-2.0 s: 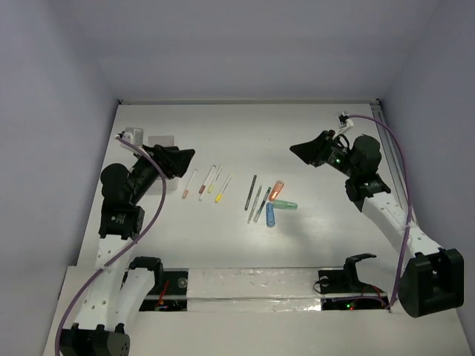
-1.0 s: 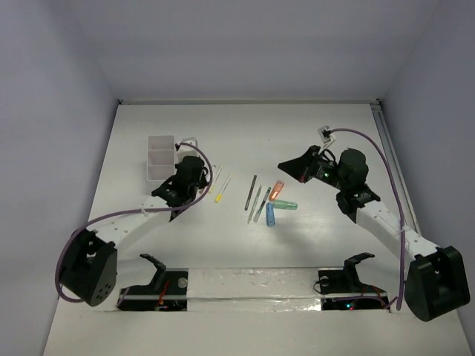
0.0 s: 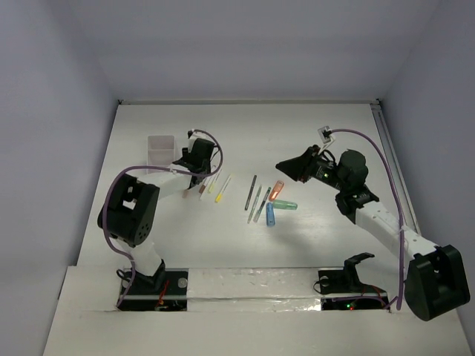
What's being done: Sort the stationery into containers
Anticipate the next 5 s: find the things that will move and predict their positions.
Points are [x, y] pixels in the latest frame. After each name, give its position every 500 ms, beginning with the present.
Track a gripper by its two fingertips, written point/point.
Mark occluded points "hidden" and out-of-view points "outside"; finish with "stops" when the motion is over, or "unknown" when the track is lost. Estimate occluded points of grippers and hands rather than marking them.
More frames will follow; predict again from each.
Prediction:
robot's left gripper: [192, 168]/[201, 167] [192, 174]/[199, 173] [193, 174]/[198, 174] [192, 170]/[195, 170] [182, 110]/[185, 109] [155, 114]/[158, 112] [154, 119]/[157, 117] [154, 117]/[157, 115] [152, 125]/[158, 123] [158, 112]/[163, 109] [212, 164]/[214, 164]

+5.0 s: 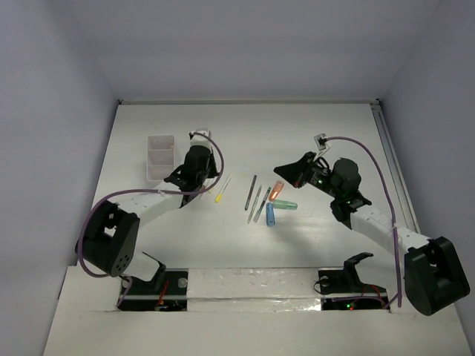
white marker with brown cap: [207, 179] [207, 179] [207, 179] [208, 179] [206, 163] hidden hidden hidden hidden hidden [157, 147]
white marker with pale lilac cap: [207, 186] [207, 186] [207, 186] [208, 186] [218, 190] stops
white marker with bright yellow cap: [223, 188] [223, 188] [223, 188] [223, 188] [231, 188] stops
robot's left gripper: [213, 162]/[215, 162] [213, 169]/[218, 169] [210, 165]/[216, 165] [208, 168]/[213, 168] [205, 157]/[208, 156] [156, 109]/[159, 107] [143, 113]/[146, 112] [146, 118]/[149, 117] [144, 126]/[152, 122] [157, 111]/[160, 109] [213, 174]/[216, 173]

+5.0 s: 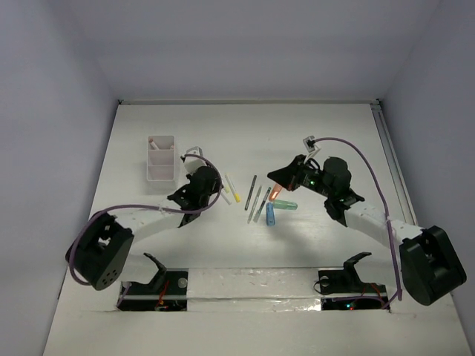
white marker with pale lilac cap: [220, 191] [220, 191] [220, 192] [216, 193] hidden hidden hidden hidden [151, 136] stops
robot's left gripper: [213, 176]/[217, 175] [214, 182]/[221, 179] [212, 183]/[217, 181] [211, 181]/[214, 180] [195, 151]/[198, 149] [148, 125]/[151, 123] [137, 122]/[140, 121] [138, 118]/[140, 116] [142, 124]/[144, 122] stops

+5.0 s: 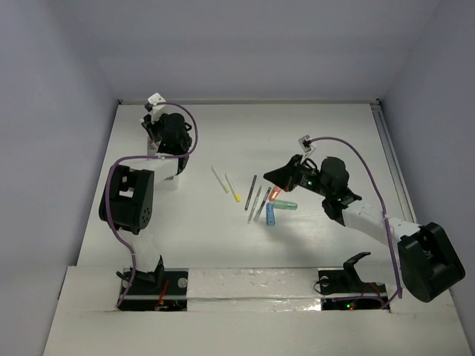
white marker with pale lilac cap: [151, 133] [154, 132] [156, 135] [154, 132] [155, 133] [156, 138] [157, 142] hidden [159, 146] stops
robot's left gripper: [142, 123]/[145, 121] [147, 122]/[150, 120] [149, 126]/[152, 125] [146, 120]/[149, 118] [147, 122]/[150, 120] [147, 124]/[150, 122] [145, 129]/[152, 123] [152, 110]/[160, 104] [175, 142]/[180, 139] [157, 170]/[167, 168] [167, 174]/[178, 172]
robot's right gripper: [263, 175]/[263, 175] [263, 175]/[263, 175] [263, 174]/[263, 174] [263, 174]/[263, 174] [262, 175]/[262, 175] [262, 175]/[262, 175] [262, 175]/[262, 175] [259, 178]/[259, 178] [240, 175]/[242, 175] [214, 167]/[222, 163] [211, 174]/[218, 170]

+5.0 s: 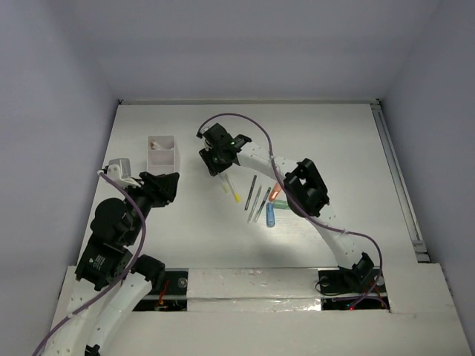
white marker with pale yellow cap: [220, 179] [219, 179] [204, 170] [178, 131] [167, 121] [167, 125] [167, 130] [160, 144] stops
robot's left gripper: [167, 174]/[178, 172] [163, 174]/[175, 172] [154, 176]/[166, 173] [147, 176]/[159, 173] stops
robot's right gripper: [211, 174]/[218, 170] [209, 170]/[210, 170] [195, 163]/[195, 163] [171, 107]/[171, 107] [163, 103]/[163, 103] [164, 109]/[164, 109] [165, 126]/[173, 123] [176, 116]/[186, 110] [210, 149]/[210, 149] [229, 169]/[237, 165] [224, 180]/[231, 176]

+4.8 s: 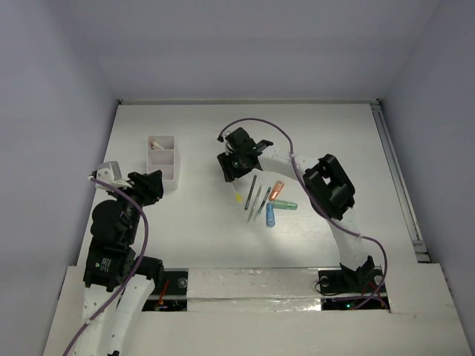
white marker with bright yellow cap: [233, 188] [231, 184] [203, 157] [176, 131] [165, 122] [166, 127] [160, 143] [159, 147] stops
robot's right gripper: [226, 180]/[235, 176] [227, 179]/[230, 177] [215, 172]/[217, 171] [171, 117]/[173, 116] [161, 111]/[162, 111] [163, 115]/[164, 114] [160, 130]/[168, 125] [183, 125]/[183, 125] [244, 160]/[250, 159] [254, 176]/[261, 175] [248, 178]/[248, 178]

